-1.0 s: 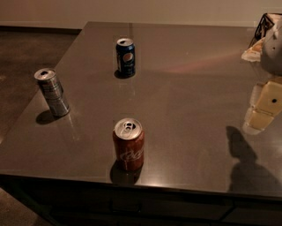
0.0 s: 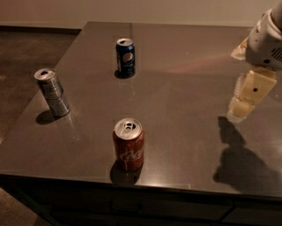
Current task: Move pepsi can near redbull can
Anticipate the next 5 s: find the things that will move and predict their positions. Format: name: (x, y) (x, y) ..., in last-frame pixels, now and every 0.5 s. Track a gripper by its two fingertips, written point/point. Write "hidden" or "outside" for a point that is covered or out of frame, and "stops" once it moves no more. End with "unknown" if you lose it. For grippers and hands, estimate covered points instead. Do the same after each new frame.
blue Pepsi can: (126, 58) (126, 58) (126, 58) (126, 58) (126, 58) (126, 58) (126, 58) (126, 58) (123, 57) (111, 55) (93, 60)
robot gripper with yellow fingers: (234, 120)/(237, 94) (194, 99)/(199, 77) (160, 85)/(169, 64) (133, 74)/(147, 55) (123, 67)/(139, 49) (118, 61)/(135, 44) (113, 58)/(131, 42) (116, 58)/(127, 47) (115, 56)/(123, 49) (104, 56)/(112, 48) (86, 64)/(94, 53)

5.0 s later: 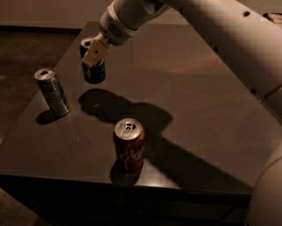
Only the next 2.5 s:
blue Pepsi can: (93, 60) (78, 76) (67, 92) (67, 97) stops
silver Red Bull can: (52, 92) (51, 92) (46, 93) stops
robot gripper with yellow fingers: (86, 64)/(94, 53) (72, 81)/(79, 69) (63, 97)/(69, 83) (62, 103)/(68, 88) (62, 109)/(69, 87) (62, 113)/(71, 85)

